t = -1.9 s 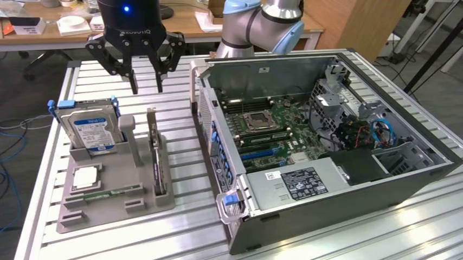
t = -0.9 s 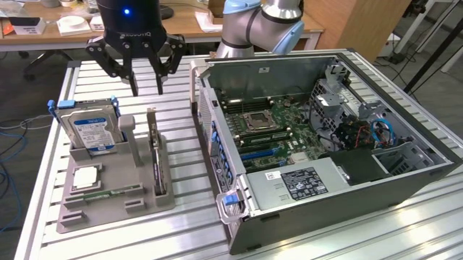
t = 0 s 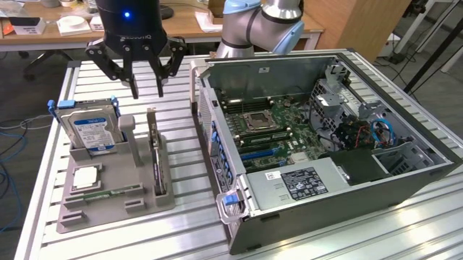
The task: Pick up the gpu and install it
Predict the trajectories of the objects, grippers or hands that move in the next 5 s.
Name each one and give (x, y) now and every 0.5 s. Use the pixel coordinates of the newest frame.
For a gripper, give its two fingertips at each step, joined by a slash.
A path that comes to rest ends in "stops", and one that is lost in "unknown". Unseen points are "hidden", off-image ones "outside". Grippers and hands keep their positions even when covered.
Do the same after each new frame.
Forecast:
gripper: (160, 95)/(138, 97) (160, 97)/(138, 98) (161, 99)/(138, 100) (161, 100)/(138, 102) (161, 102)/(138, 104) (162, 104)/(138, 106) (162, 106)/(139, 108) (162, 107)/(139, 109) stops

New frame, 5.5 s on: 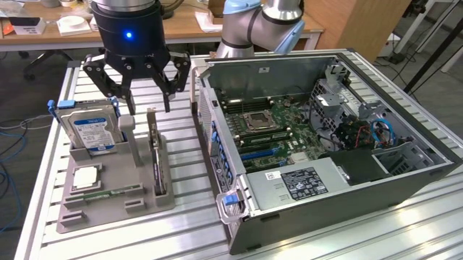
gripper: (164, 110)/(137, 113) (166, 110)/(135, 113) (166, 112)/(135, 114) (167, 113)/(136, 116) (167, 115)/(136, 117) (167, 116)/(136, 119) (167, 117)/(137, 120) (167, 119)/(137, 122) (168, 121)/(138, 124) (168, 123)/(138, 126) (168, 125)/(138, 127)

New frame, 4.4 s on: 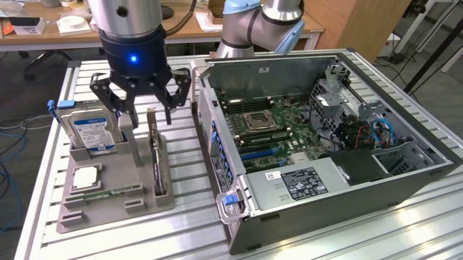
gripper: (168, 123)/(138, 125) (168, 124)/(138, 127) (168, 126)/(139, 129) (169, 127)/(139, 130) (169, 130)/(139, 133) (169, 132)/(140, 136) (170, 135)/(140, 138) (170, 137)/(140, 140) (170, 139)/(141, 142) (170, 141)/(141, 144) (171, 144)/(142, 147)

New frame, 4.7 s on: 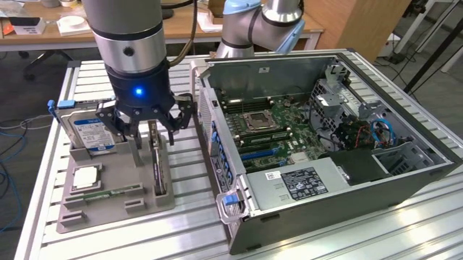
gripper: (171, 143)/(142, 146) (171, 145)/(142, 148) (172, 149)/(143, 152) (172, 150)/(143, 154) (172, 152)/(143, 155) (172, 154)/(144, 157) (172, 155)/(144, 159) (173, 157)/(144, 160) (173, 158)/(145, 162) stops

